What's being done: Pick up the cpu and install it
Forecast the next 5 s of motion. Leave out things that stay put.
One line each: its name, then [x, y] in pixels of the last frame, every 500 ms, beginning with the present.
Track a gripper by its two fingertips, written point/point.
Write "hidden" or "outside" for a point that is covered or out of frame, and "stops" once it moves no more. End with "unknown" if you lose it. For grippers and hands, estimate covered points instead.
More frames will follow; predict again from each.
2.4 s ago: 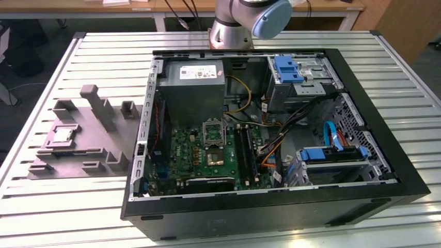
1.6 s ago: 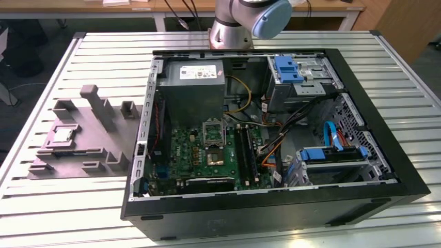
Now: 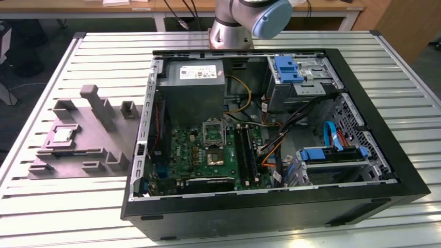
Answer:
gripper: [9, 82]/[9, 82] [10, 82]/[9, 82] [10, 82]/[9, 82] [16, 81]/[4, 82] [21, 80]/outside [22, 80]/outside [22, 81]/outside [22, 81]/outside [23, 81]/outside [24, 82]/outside [27, 85]/[0, 86]

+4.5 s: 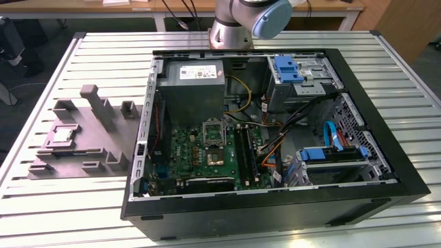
gripper: [24, 82]/outside [27, 85]/[0, 86] [29, 87]/[2, 88] [30, 88]/[3, 90] [33, 91]/[6, 93] [34, 92]/[7, 94] [34, 92]/[7, 94] [34, 92]/[7, 94] [36, 94]/[10, 96] stops

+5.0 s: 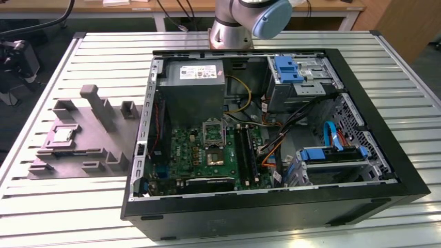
gripper: [38, 97]/[12, 98] [38, 97]/[13, 99] [39, 98]/[13, 99] [40, 99]/[14, 101] [40, 100]/[15, 101] [41, 101]/[16, 103] [42, 102]/[17, 104] stops

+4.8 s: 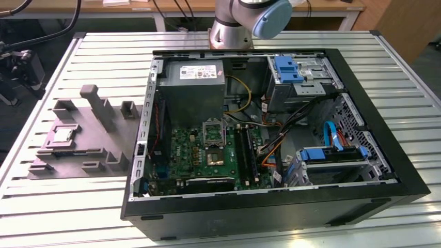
gripper: [43, 103]/[18, 105] [44, 105]/[19, 107] [45, 105]/[20, 107] [45, 106]/[20, 108] [46, 107]/[22, 109] [48, 109]/[24, 111] [49, 111]/[25, 112] [51, 113]/[27, 115] [53, 115]/[29, 116] [55, 118]/[31, 119] [56, 119]/[32, 120]

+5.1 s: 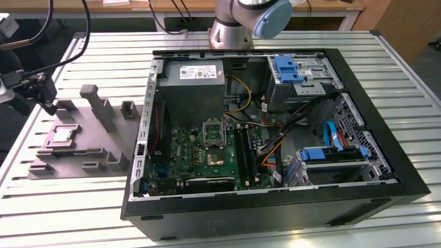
gripper: [56, 119]/[32, 120] [56, 119]/[32, 120] [55, 120]/[32, 122] [56, 122]/[33, 123] [59, 124]/[36, 125] [62, 127]/[39, 128] [63, 127]/[40, 129] [63, 127]/[40, 129] [63, 128]/[41, 129] stops

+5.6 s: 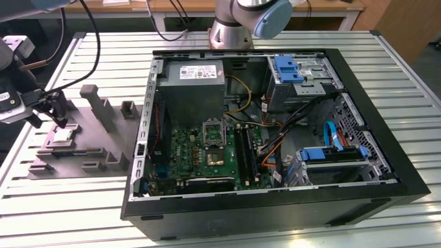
gripper: [67, 132]/[45, 133] [68, 133]/[46, 134] [69, 134]/[47, 135] [70, 135]/[49, 137] [71, 136]/[49, 137] [71, 136]/[49, 137] [71, 136]/[50, 137] [73, 137]/[52, 138] stops

